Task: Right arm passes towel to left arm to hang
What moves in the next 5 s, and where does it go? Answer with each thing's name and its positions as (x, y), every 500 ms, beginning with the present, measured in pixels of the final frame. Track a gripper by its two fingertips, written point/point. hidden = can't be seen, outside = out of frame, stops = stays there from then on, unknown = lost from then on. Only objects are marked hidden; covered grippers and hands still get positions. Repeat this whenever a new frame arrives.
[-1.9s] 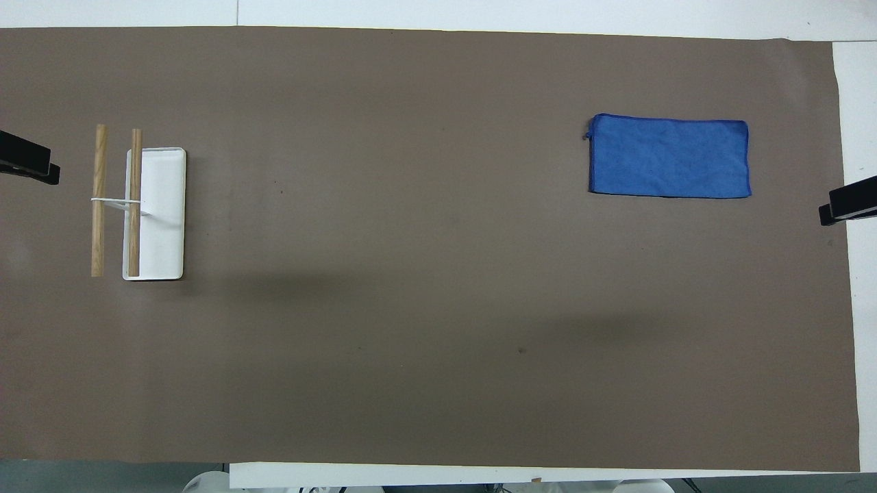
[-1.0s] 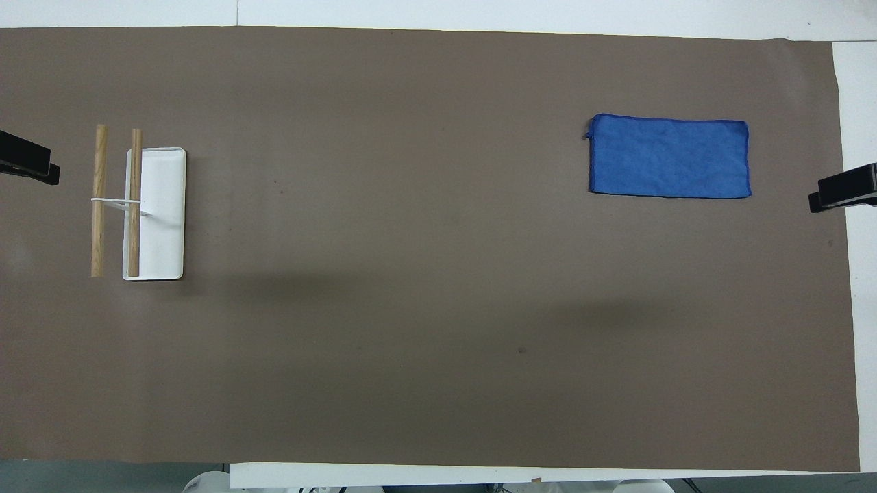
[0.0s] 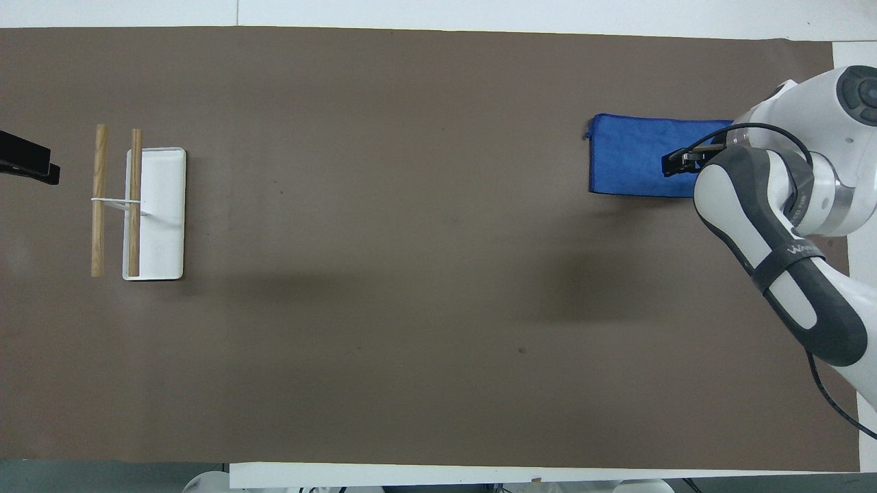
blue towel: (669, 156) (669, 156) (668, 157) (655, 161) (603, 172) (462, 208) (343, 225) (314, 211) (307, 203) stops
robot's left gripper: (48, 175)/outside (48, 175)/outside (48, 175)/outside (48, 175)/outside (49, 182)/outside (76, 195)/(0, 216) (208, 159)/(165, 218) (247, 178)/(236, 245) (251, 173)/(249, 225) (256, 165)/(256, 210) (270, 177)/(268, 220)
robot's right gripper: (714, 171)/(666, 172) (691, 175)/(648, 176) (683, 179)/(650, 180) (667, 181)/(664, 181) (614, 178)/(611, 177) (473, 188)/(471, 186) (357, 194)/(356, 191) (339, 180)/(337, 176) (334, 171)/(333, 167) stops

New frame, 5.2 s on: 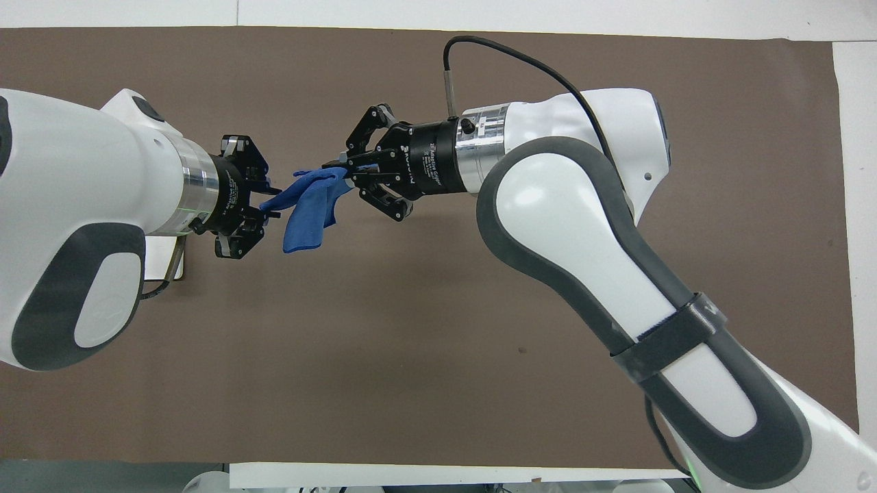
blue towel: (310, 204) (315, 201) (304, 219) (292, 229) (228, 218) (155, 200) (108, 187) (110, 189) (112, 190) (113, 190) (126, 190)
robot's left gripper: (272, 188)/(270, 213) (272, 198)/(271, 200) (272, 198)/(272, 199) (244, 196)/(244, 198) (165, 191)/(164, 192) (41, 156)/(40, 158) outside outside outside outside (16, 207)/(12, 214)
robot's right gripper: (334, 171)/(333, 167) (334, 171)/(333, 168) (359, 195)/(339, 147) (538, 163)/(494, 137) (736, 146)/(673, 143) (868, 177)/(779, 176) outside/(810, 209) outside/(809, 209) outside/(833, 206) outside/(824, 207) outside/(813, 211)

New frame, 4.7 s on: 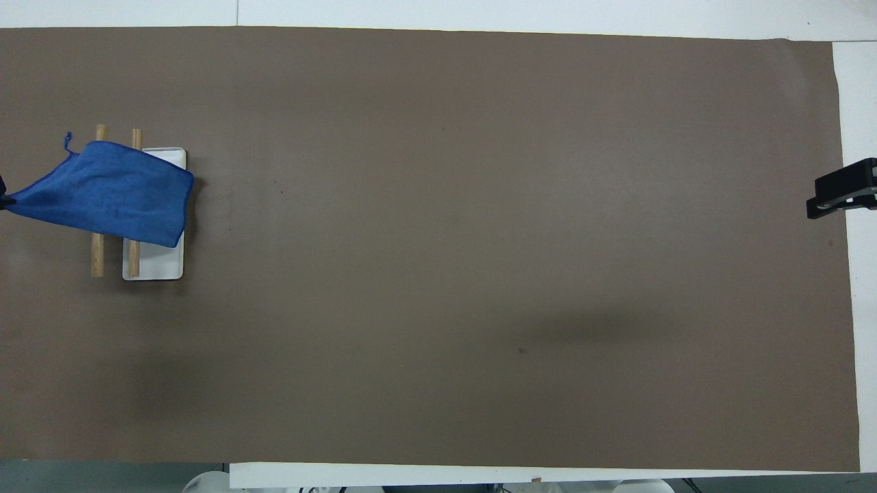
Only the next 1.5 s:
blue towel: (115, 190) (136, 190) stops
robot's left gripper: (1, 199)/(1, 200) (9, 202)/outside outside (12, 208)/outside

